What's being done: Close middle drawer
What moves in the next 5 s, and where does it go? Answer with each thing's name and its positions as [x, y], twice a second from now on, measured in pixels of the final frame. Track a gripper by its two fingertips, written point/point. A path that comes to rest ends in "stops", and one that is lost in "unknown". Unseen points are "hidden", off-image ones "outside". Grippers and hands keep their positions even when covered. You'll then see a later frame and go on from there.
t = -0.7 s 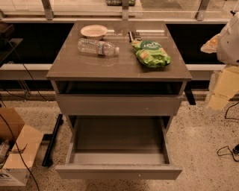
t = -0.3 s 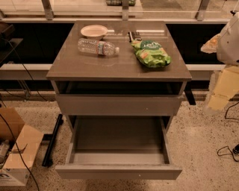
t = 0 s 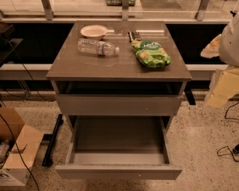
robot gripper: [201, 55]/[207, 108] [191, 83]/[191, 104] [183, 104]/[182, 113] [176, 121]/[175, 129] [170, 131]/[169, 138] [164, 141]/[165, 146] [163, 158]/[164, 163] [164, 165]/[165, 169] [160, 169]/[161, 173] [155, 171]/[156, 176] [154, 172]/[156, 176]

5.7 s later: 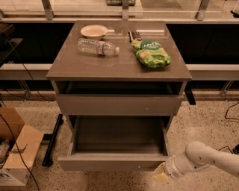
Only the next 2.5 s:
gray middle drawer: [119, 143] [119, 140] [119, 138] [119, 135] [119, 131] [119, 127]
robot gripper: [153, 173]/[155, 178] [152, 171]/[153, 175] [147, 164]/[148, 168] [144, 156]/[145, 160] [143, 154]/[144, 157] [142, 141]/[143, 145]

